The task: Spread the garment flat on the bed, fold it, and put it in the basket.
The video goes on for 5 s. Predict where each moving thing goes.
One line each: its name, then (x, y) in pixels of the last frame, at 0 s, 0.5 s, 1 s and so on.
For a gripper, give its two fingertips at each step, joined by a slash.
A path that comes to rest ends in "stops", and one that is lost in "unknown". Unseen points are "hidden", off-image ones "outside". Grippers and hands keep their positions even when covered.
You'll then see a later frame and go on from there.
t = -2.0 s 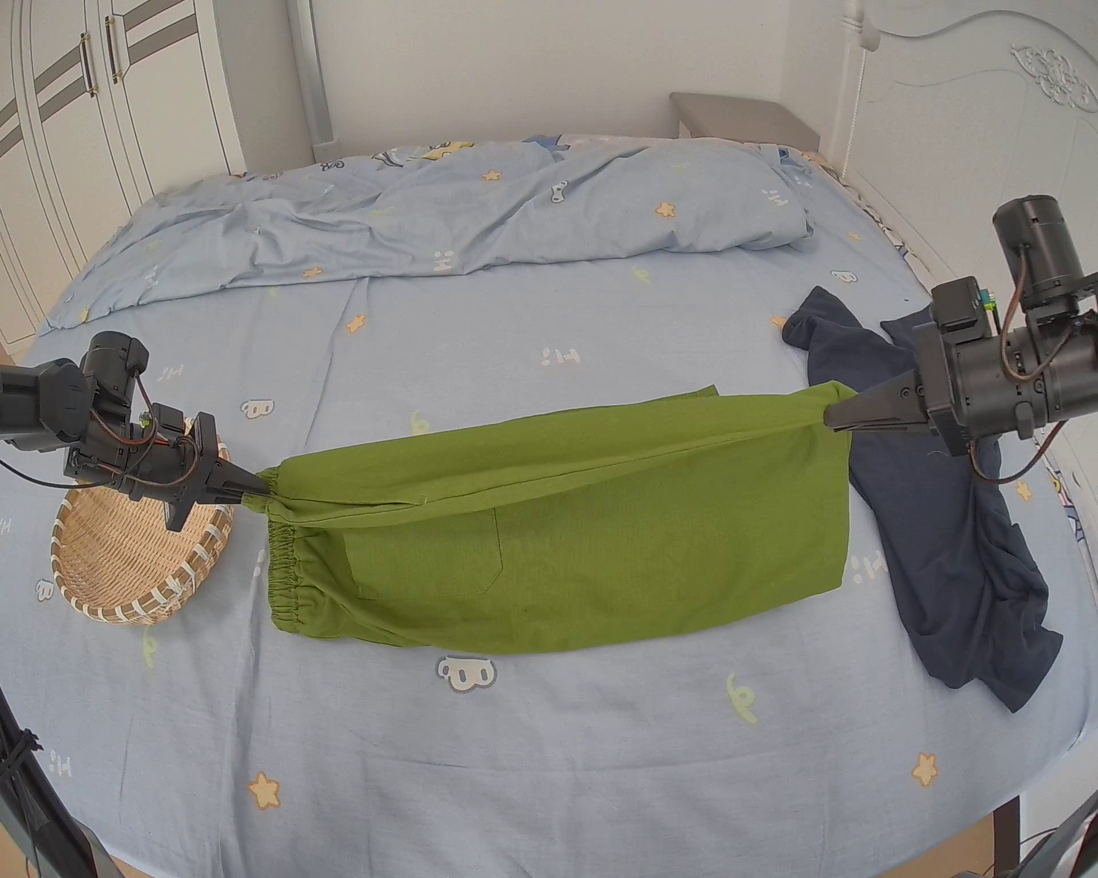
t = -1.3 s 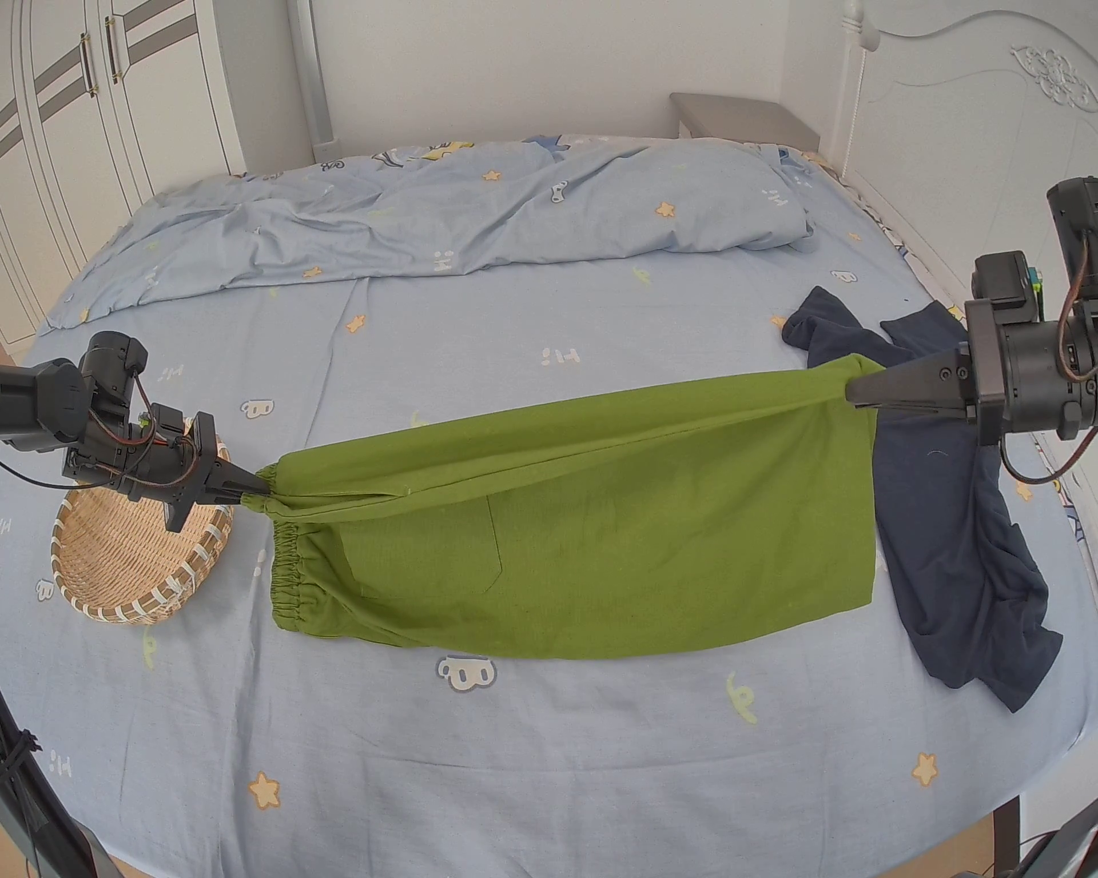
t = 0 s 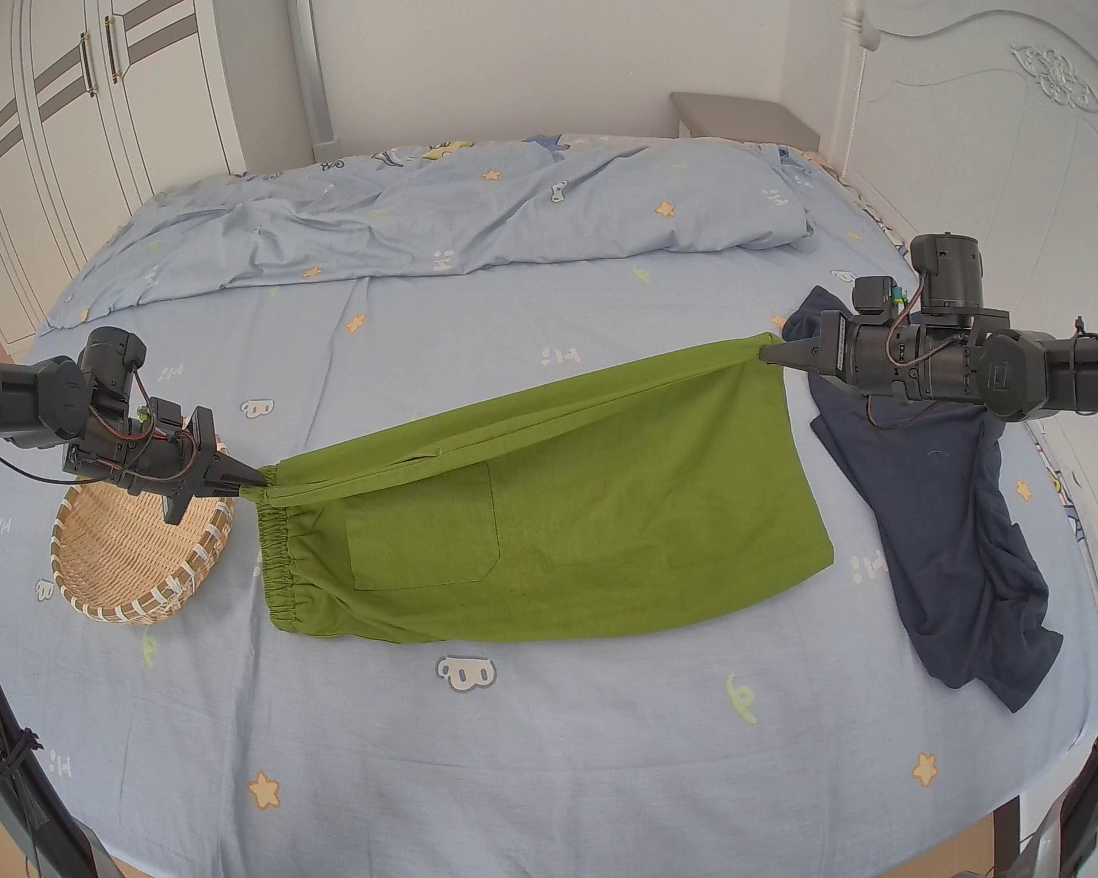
green shorts: (559, 511) (555, 516) (550, 521) (546, 526) stops
robot's left gripper: (253, 483)/(256, 478) (258, 489)/(261, 484) (247, 507)/(287, 448) (290, 494)/(333, 430) (333, 459)/(372, 394) (341, 462)/(377, 398) (308, 491)/(347, 423) (257, 548)/(296, 504) (284, 556)/(324, 518) (308, 555)/(331, 532) (317, 543)/(323, 537)
robot's right gripper: (764, 356)/(768, 358) (747, 379)/(755, 382) (717, 403)/(764, 422) (745, 458)/(790, 475) (769, 450)/(810, 468) (774, 447)/(814, 465) (774, 445)/(815, 463) (773, 444)/(814, 461) (773, 443)/(813, 460) stops

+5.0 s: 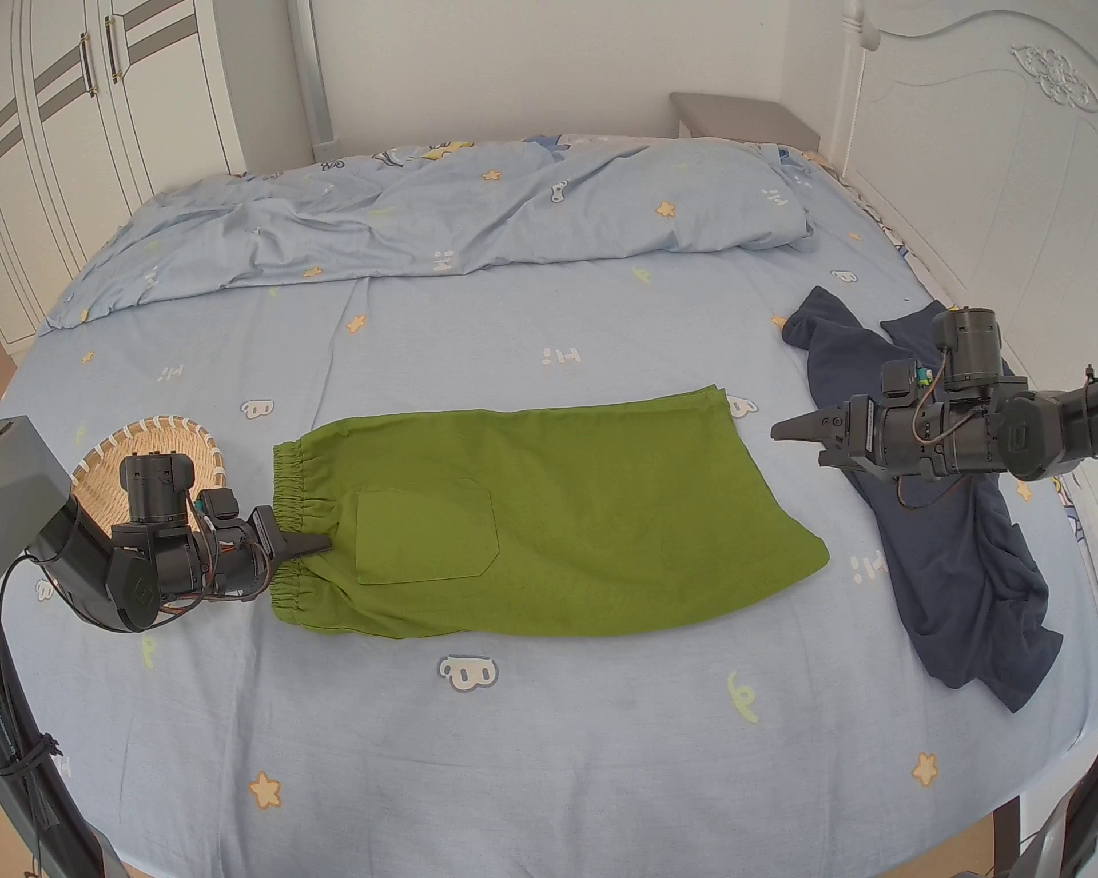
green shorts: (540, 520) (539, 518) (537, 518) (536, 520) (541, 534) (551, 555) (549, 624) (541, 688) (517, 711) (476, 713) (466, 705)
robot's left gripper: (317, 543)/(323, 537) (314, 538)/(319, 532) (313, 536)/(318, 530) (312, 535)/(317, 529) (311, 536)/(316, 530) (302, 570)/(307, 563) (283, 650)/(289, 645) (272, 723)/(278, 720) (250, 712)/(256, 709) (185, 678)/(193, 676) (209, 631)/(218, 630)
robot's right gripper: (769, 436)/(815, 460) (748, 486)/(794, 502) (723, 505)/(768, 518) (714, 515)/(751, 526) (742, 510)/(746, 512) (769, 509)/(773, 511) (786, 654)/(791, 655) (783, 725)/(790, 725) (787, 685)/(824, 688) (837, 582)/(874, 594) (858, 549)/(893, 560)

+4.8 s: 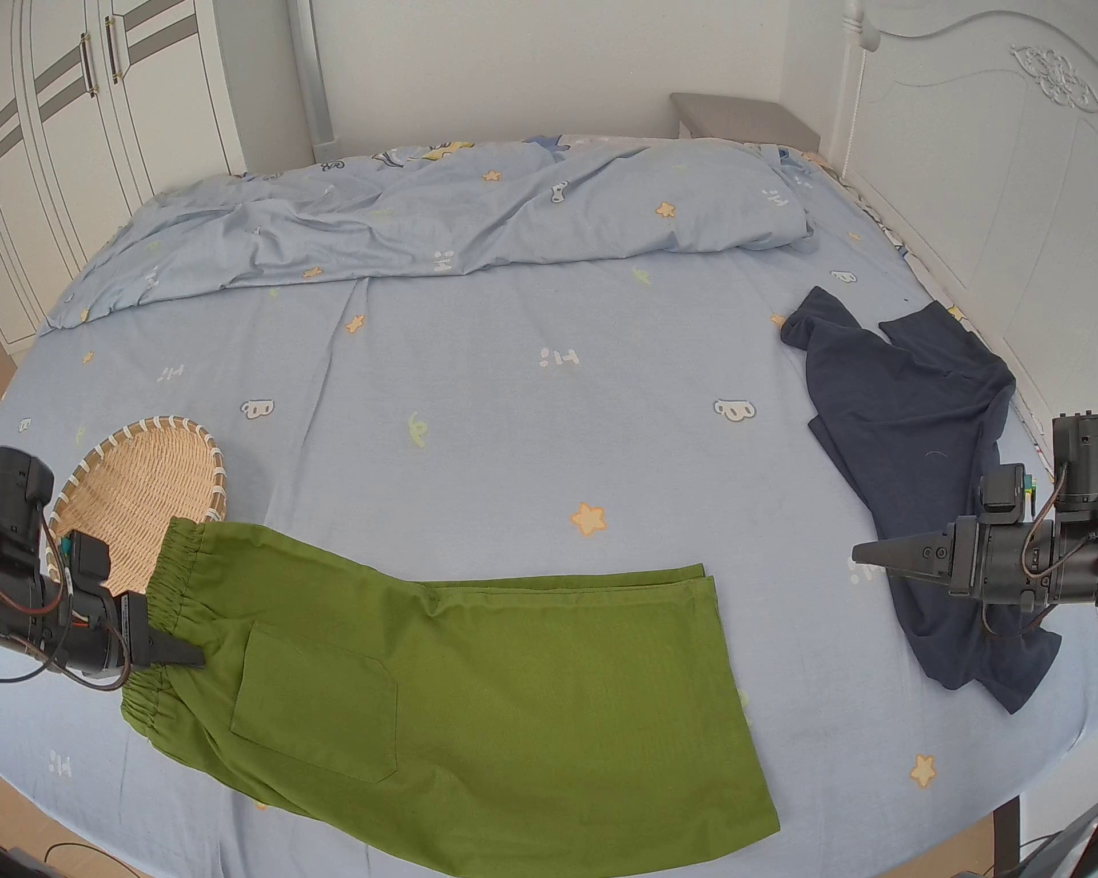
green shorts: (460, 712) (475, 696) (539, 704) (586, 712) (599, 720) (595, 720) (595, 720) (596, 720) (597, 720) (597, 719) (555, 700)
robot's left gripper: (189, 650)/(198, 648) (273, 628)/(286, 630) (466, 643)/(485, 646) (599, 666)/(619, 666) (644, 669)/(784, 665) (598, 677)/(720, 648) (418, 689)/(488, 667) (447, 702)/(510, 673) (495, 727)/(558, 698) (513, 729)/(530, 722) (494, 703)/(500, 699)
robot's right gripper: (851, 556)/(887, 567) (869, 541)/(903, 551) (875, 533)/(909, 544) (874, 535)/(908, 545) (872, 537)/(907, 547) (867, 543)/(904, 551) (873, 541)/(908, 548) (879, 538)/(913, 543) (878, 538)/(912, 543) (874, 544)/(907, 548) (879, 531)/(913, 537)

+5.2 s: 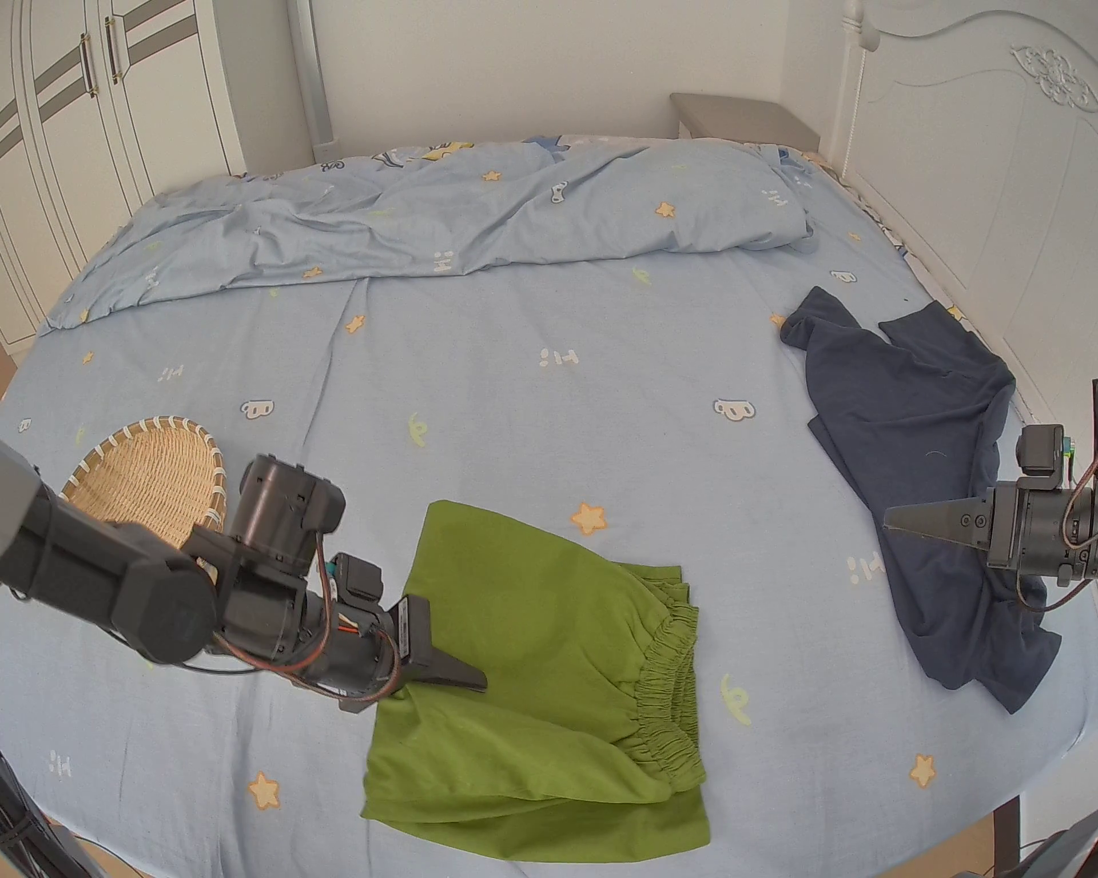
green shorts: (539, 693) (436, 610) (434, 612) (441, 619) (393, 526) (304, 451) (283, 493) (279, 511) (276, 531) stops
woven wicker basket: (139, 520) (142, 520) (175, 526) (237, 533) (253, 544) (259, 549) (259, 549) (254, 553) (248, 571) stops
robot's left gripper: (473, 679)/(479, 675) (399, 569)/(405, 565) (397, 564)/(403, 560) (410, 577)/(417, 574) (371, 518)/(378, 517) (246, 360)/(251, 358) (235, 506)/(240, 503) (237, 538)/(242, 534) (255, 588)/(260, 584) (194, 600)/(264, 557) (137, 563)/(217, 523)

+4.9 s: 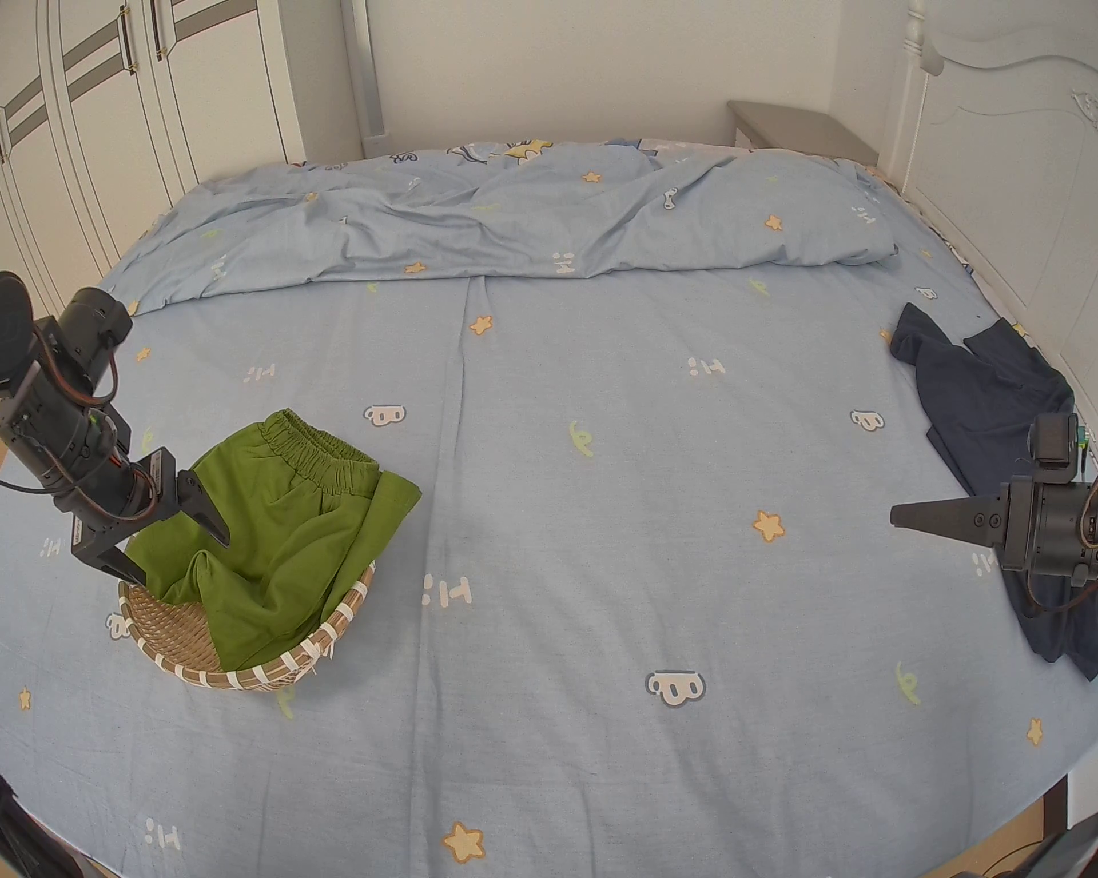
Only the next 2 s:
robot's left gripper: (144, 571)/(222, 532) (66, 584)/(136, 541) (22, 766)/(56, 760) (27, 742)/(85, 760) (48, 741)/(113, 771)
robot's right gripper: (889, 519)/(923, 521) (971, 636)/(991, 596) (996, 809)/(1023, 731) (999, 798)/(1043, 744) (1056, 704)/outside

